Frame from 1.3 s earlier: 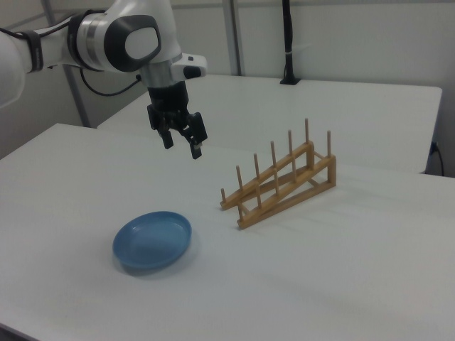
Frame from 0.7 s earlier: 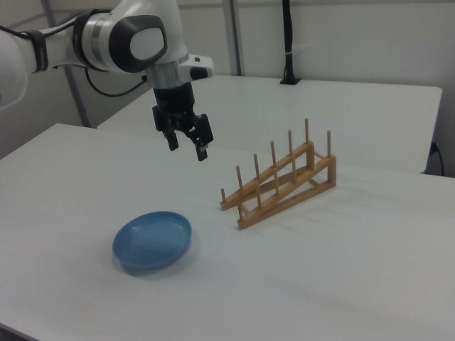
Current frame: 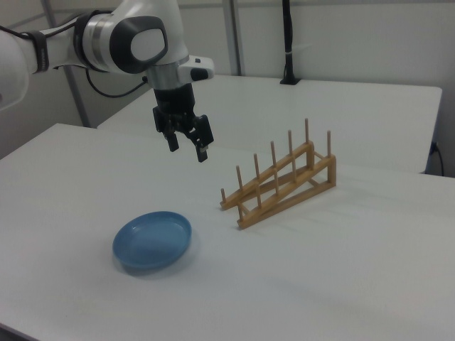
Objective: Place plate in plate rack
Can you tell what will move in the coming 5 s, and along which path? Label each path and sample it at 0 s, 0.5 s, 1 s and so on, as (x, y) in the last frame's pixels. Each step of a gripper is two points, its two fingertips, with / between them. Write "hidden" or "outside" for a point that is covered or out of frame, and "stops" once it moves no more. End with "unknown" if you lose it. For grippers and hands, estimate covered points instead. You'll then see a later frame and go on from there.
gripper: (203, 160)/(177, 151) (205, 160)/(179, 151) (205, 160)/(179, 151) (207, 160)/(180, 152) (207, 161)/(180, 152) (206, 164)/(178, 156) (202, 169)/(172, 163) (202, 170)/(171, 164) (202, 170)/(171, 164) (204, 180)/(169, 175) (202, 222)/(166, 216)

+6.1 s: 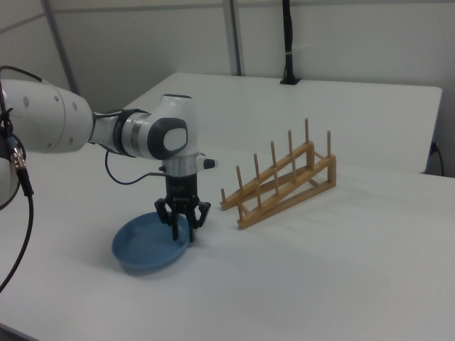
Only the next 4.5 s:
blue plate: (151, 240) (149, 234) (175, 197) (201, 160) (223, 139) (241, 141) (260, 143) (262, 149) (261, 157) (260, 165)
gripper: (193, 241)/(177, 239) (188, 238)/(184, 238) (192, 209)/(190, 209) (214, 143)/(212, 143) (255, 108)/(253, 109) (279, 104)/(277, 105) (286, 115)/(284, 116) (283, 128)/(282, 129) (286, 130)/(277, 136) (292, 124)/(263, 142)

